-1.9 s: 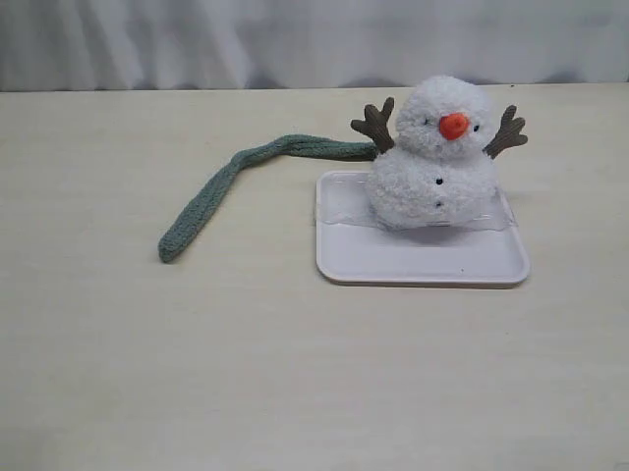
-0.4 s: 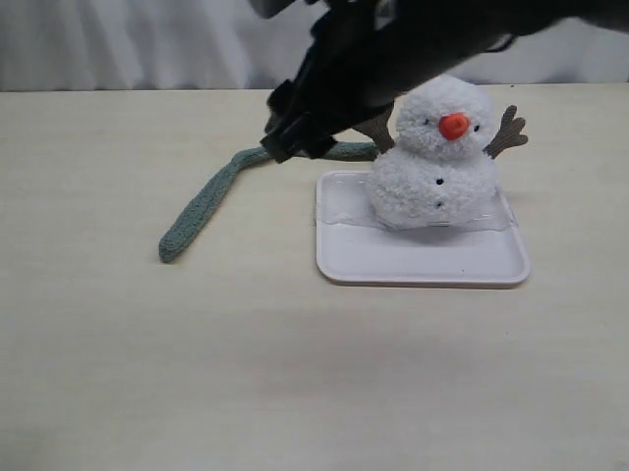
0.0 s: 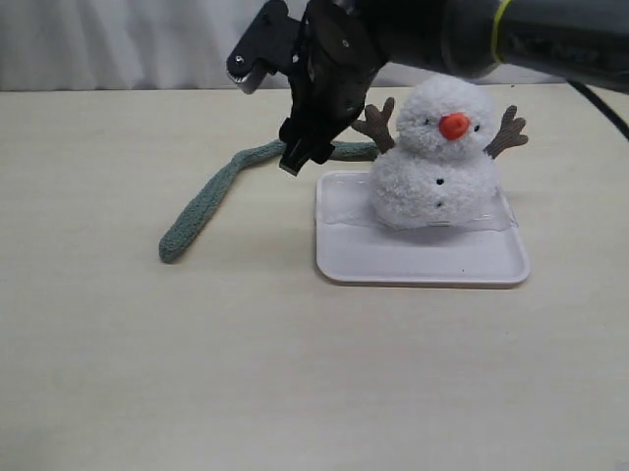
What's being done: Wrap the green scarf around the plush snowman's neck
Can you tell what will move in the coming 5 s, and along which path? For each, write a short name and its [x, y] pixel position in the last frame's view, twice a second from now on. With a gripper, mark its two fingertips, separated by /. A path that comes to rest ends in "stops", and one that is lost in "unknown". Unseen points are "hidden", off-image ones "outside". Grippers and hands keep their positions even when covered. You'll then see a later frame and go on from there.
green knitted scarf: [250, 169] [250, 169] [250, 169] [250, 169] [250, 169] [250, 169] [250, 169] [250, 169] [254, 162] [263, 144] [273, 127]
robot's left gripper: outside outside outside outside outside outside outside [160, 68]/[196, 78] [253, 109]/[287, 133] [267, 142]/[294, 168] [281, 154]/[282, 155]
robot's right gripper: [303, 153]/[333, 104] [286, 174]/[299, 131] [289, 174]/[299, 133] [313, 135]/[333, 97] [366, 7]/outside outside outside outside outside outside outside

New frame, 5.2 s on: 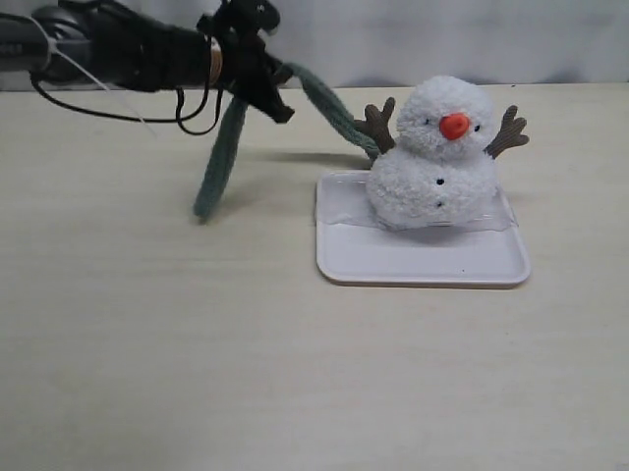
green knitted scarf: [277, 120] [398, 79] [427, 111] [436, 126] [440, 135] stops
robot's left gripper: [301, 90]/[302, 91] outside [501, 41]/[501, 43] [517, 39]/[518, 40] [477, 77]/[483, 86] [448, 50]/[473, 83] [439, 60]/[464, 85] [439, 77]/[452, 94] [408, 49]/[408, 49] outside outside

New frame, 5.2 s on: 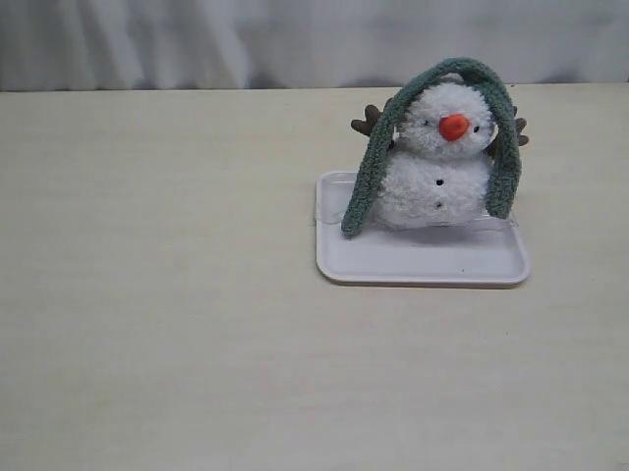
robot's right gripper: outside outside outside outside outside outside [562, 54]/[618, 37] [465, 49]/[512, 31] [443, 81]/[471, 61] [465, 44]/[469, 42] [471, 101]/[474, 98]

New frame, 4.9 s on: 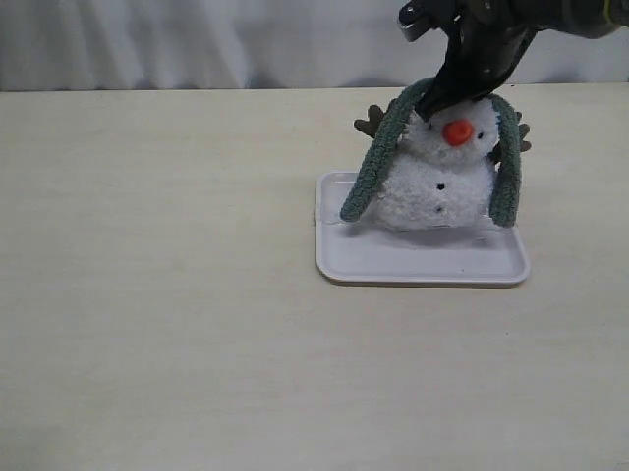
green knitted scarf: [437, 142] [437, 146] [437, 138] [436, 137] [437, 148] [439, 161] [437, 161] [433, 152] [433, 152] [435, 157] [435, 158]
robot's right gripper: [468, 98]/[471, 96] [468, 97]/[496, 77] [503, 89]/[540, 73] [486, 151]/[518, 140] [501, 163]/[505, 162] [477, 205]/[481, 205] [467, 204]/[495, 196] [483, 131]/[525, 119] [500, 117]/[503, 116] [489, 144]/[493, 143] [381, 82]/[412, 68]

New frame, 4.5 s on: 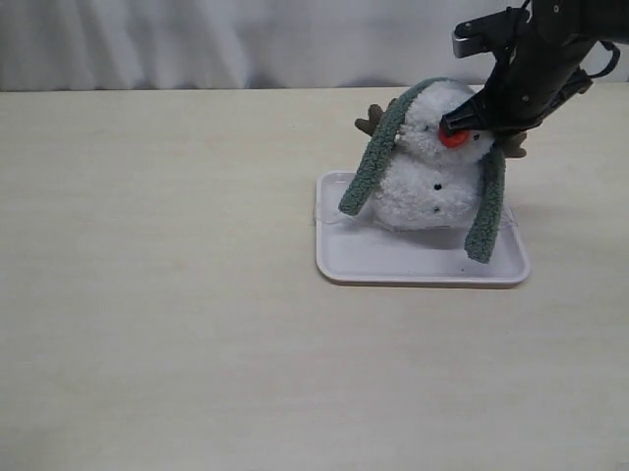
robot's right gripper: [489, 144]/[493, 143] [381, 82]/[412, 68] [403, 94]/[421, 87] [348, 149]/[355, 101] [413, 90]/[416, 84] [418, 98]/[421, 96] [401, 152]/[404, 150] [336, 121]/[352, 98] [380, 202]/[368, 162] [369, 209]/[350, 171] [369, 200]/[365, 192]

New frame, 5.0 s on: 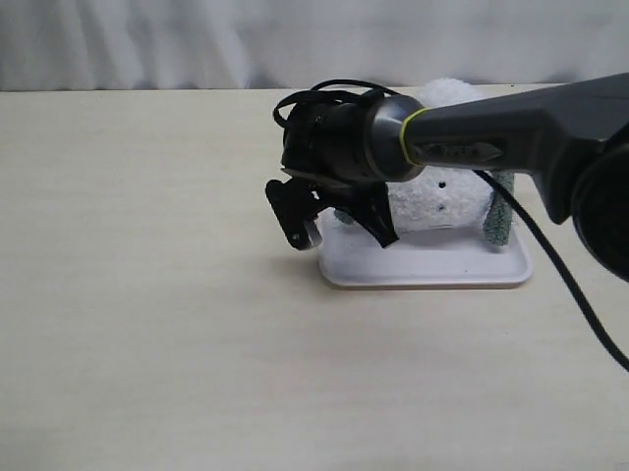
green knitted scarf: [437, 163] [445, 164] [457, 164] [475, 161] [479, 158] [468, 160] [468, 160] [471, 163] [474, 166] [471, 165] [474, 169]
white plush snowman: [441, 160] [443, 161] [450, 161] [467, 157] [461, 151] [460, 150] [460, 150] [463, 152] [465, 153] [461, 153] [462, 158]
white rectangular tray: [423, 233] [423, 233] [427, 230] [439, 225] [441, 221] [441, 222] [441, 222] [441, 222] [441, 222] [443, 224] [447, 230]
robot's right gripper: [369, 200]/[365, 192] [397, 194]/[396, 190] [420, 208]/[418, 204] [455, 211]/[452, 207] [458, 203]/[449, 150] [449, 179]/[460, 123] [474, 49]/[478, 47] [441, 90]/[444, 89] [448, 102]/[451, 101] [456, 77]/[459, 76] [448, 97]/[450, 95]

